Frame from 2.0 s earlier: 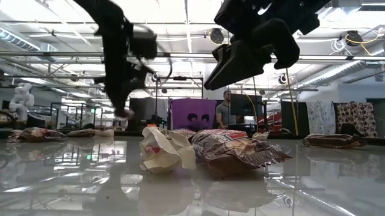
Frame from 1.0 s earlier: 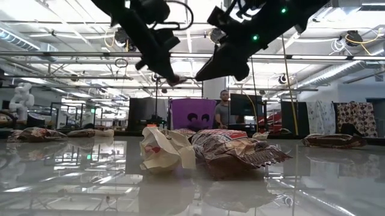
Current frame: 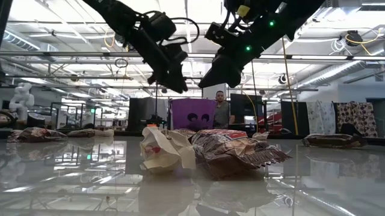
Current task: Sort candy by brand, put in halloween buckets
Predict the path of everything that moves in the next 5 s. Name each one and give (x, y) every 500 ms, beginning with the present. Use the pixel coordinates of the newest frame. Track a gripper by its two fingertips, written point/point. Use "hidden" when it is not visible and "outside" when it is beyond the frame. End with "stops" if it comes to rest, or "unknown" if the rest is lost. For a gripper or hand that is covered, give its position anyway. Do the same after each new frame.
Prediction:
brown Snickers bar: (41, 135) (41, 135) (41, 135) (41, 135) (41, 134) (41, 132) (56, 120) (94, 95) (107, 69) (112, 60) (116, 56)
robot's left gripper: (182, 91)/(186, 89) (135, 80)/(138, 76) (92, 81)/(96, 79) (56, 106)/(61, 107) (56, 128)/(61, 130) (56, 141)/(59, 145) (69, 140)/(69, 141) (110, 106)/(109, 105) (124, 75)/(122, 72) (138, 54)/(136, 50) (143, 50)/(140, 46)
robot's right gripper: (200, 86)/(201, 84) (193, 82)/(193, 83) (181, 72)/(180, 73) (181, 73)/(180, 74) (181, 73)/(180, 74) (182, 74)/(180, 75) (182, 74)/(180, 74) (179, 71)/(178, 72) (155, 48)/(154, 45) (152, 42)/(152, 36) (150, 48)/(150, 43)

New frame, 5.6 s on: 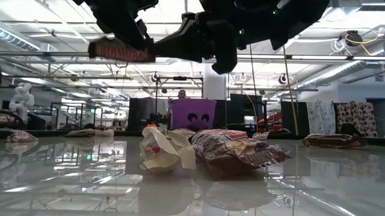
brown Snickers bar: (122, 50) (158, 66) (190, 83) (197, 97) hidden hidden hidden hidden hidden hidden hidden
brown Snickers bar: (186, 134) (186, 134) (186, 134) (186, 134) (186, 134) (186, 134) (186, 134) (188, 133) (192, 132) (193, 97) (194, 75)
robot's left gripper: (147, 51)/(142, 45) (122, 70)/(115, 62) (114, 69)/(108, 64) (114, 70)/(109, 66) (117, 50)/(114, 47) (117, 35)/(115, 33) (120, 36)/(119, 32) (121, 33)/(119, 29) (120, 40)/(118, 36) (111, 62)/(108, 61) (98, 83)/(95, 84)
robot's right gripper: (151, 50)/(151, 50) (177, 51)/(177, 51) (201, 76)/(201, 76) (204, 90)/(204, 89) (205, 84)/(208, 84) (217, 77)/(214, 81) (205, 116)/(201, 117) (204, 144)/(201, 143) (208, 142)/(207, 142) (212, 106)/(212, 106) (197, 69)/(197, 69)

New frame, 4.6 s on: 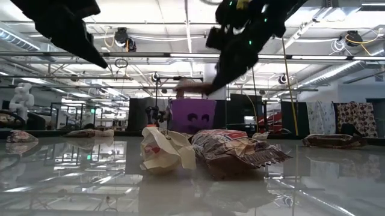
brown Snickers bar: (192, 87) (194, 71) hidden hidden hidden hidden hidden hidden hidden hidden hidden
brown Snickers bar: (334, 141) (334, 141) (334, 141) (334, 141) (334, 141) (334, 141) (334, 141) (334, 141) (334, 141) (334, 141) (298, 131)
robot's left gripper: (107, 67)/(104, 66) (98, 86)/(95, 88) (99, 88)/(96, 91) (98, 89)/(95, 91) (98, 89)/(95, 91) (101, 88)/(97, 89) (106, 84)/(102, 85) stops
robot's right gripper: (208, 93)/(208, 93) (201, 78)/(201, 78) (200, 103)/(200, 103) (200, 101)/(202, 102) (225, 90)/(226, 92) (281, 103)/(280, 105) (312, 126)/(305, 127) (304, 133)/(298, 133) (300, 138)/(299, 136) (306, 138)/(306, 135) (314, 150)/(314, 147)

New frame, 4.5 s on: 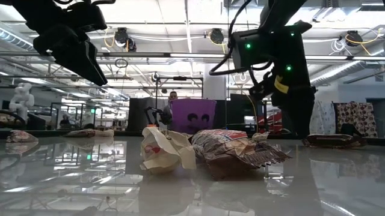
brown Snickers bar: (334, 141) (298, 131) (263, 121) (217, 102) (189, 83) (191, 92) (192, 97) hidden hidden hidden hidden
robot's left gripper: (107, 83)/(103, 85) (107, 83)/(103, 85) (107, 83)/(103, 84) (106, 84)/(102, 84) (107, 84)/(102, 83) (106, 87)/(103, 87) (103, 93)/(102, 94) (100, 95)/(96, 94) (98, 96)/(93, 94) (70, 107)/(62, 106) (48, 135)/(39, 138)
robot's right gripper: (306, 138)/(306, 135) (314, 150)/(314, 147) (278, 132)/(278, 132) (199, 91)/(199, 91) (182, 70)/(182, 70) (185, 87)/(185, 87) (187, 90)/(188, 90) (205, 81)/(206, 83) (243, 83)/(236, 88) (178, 71)/(172, 73) (180, 77)/(174, 79)

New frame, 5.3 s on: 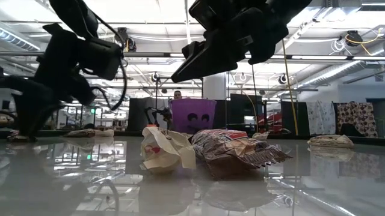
brown Snickers bar: (22, 137) (19, 137) (42, 125) (65, 114) (111, 84) (131, 71) (138, 65) (139, 64) (143, 65) (160, 72) (195, 88)
robot's left gripper: (32, 134)/(22, 136) (29, 135)/(18, 137) (18, 142)/(9, 144) (56, 128)/(56, 128) (121, 74)/(121, 74) (143, 52)/(143, 52) (145, 49)/(144, 49) (147, 46)/(147, 46) (148, 46)/(147, 45) (137, 67)/(132, 63) (102, 92)/(97, 92)
robot's right gripper: (180, 77)/(174, 79) (180, 77)/(174, 79) (181, 79)/(175, 80) (180, 78)/(174, 80) (162, 52)/(157, 52) (149, 36)/(149, 37) (149, 36)/(150, 37) (151, 42)/(153, 43) (152, 45)/(152, 45) (168, 48)/(168, 48) (200, 79)/(200, 79)

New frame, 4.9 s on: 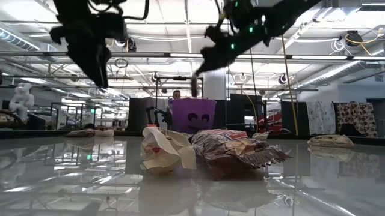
brown Snickers bar: (194, 86) (199, 96) hidden hidden hidden hidden hidden hidden hidden hidden hidden
brown Snickers bar: (82, 133) (82, 133) (82, 133) (82, 133) (82, 133) (81, 133) (84, 130) (94, 121) (139, 94) (184, 80) (190, 93)
robot's left gripper: (107, 88)/(102, 87) (105, 96)/(102, 97) (106, 95)/(103, 96) (100, 107)/(103, 109) (94, 121)/(95, 127) (87, 131)/(87, 137) (84, 134)/(84, 138) (95, 128)/(95, 128) (148, 82)/(148, 81) (190, 67)/(191, 67) (195, 83)/(196, 83)
robot's right gripper: (196, 72)/(196, 72) (204, 86)/(204, 86) (201, 84)/(203, 84) (206, 53)/(206, 57) (222, 60)/(219, 65) (223, 61)/(220, 65) (225, 62)/(222, 67) (226, 63)/(222, 67) (235, 74)/(232, 79) (237, 80)/(232, 86) (264, 34)/(249, 41)

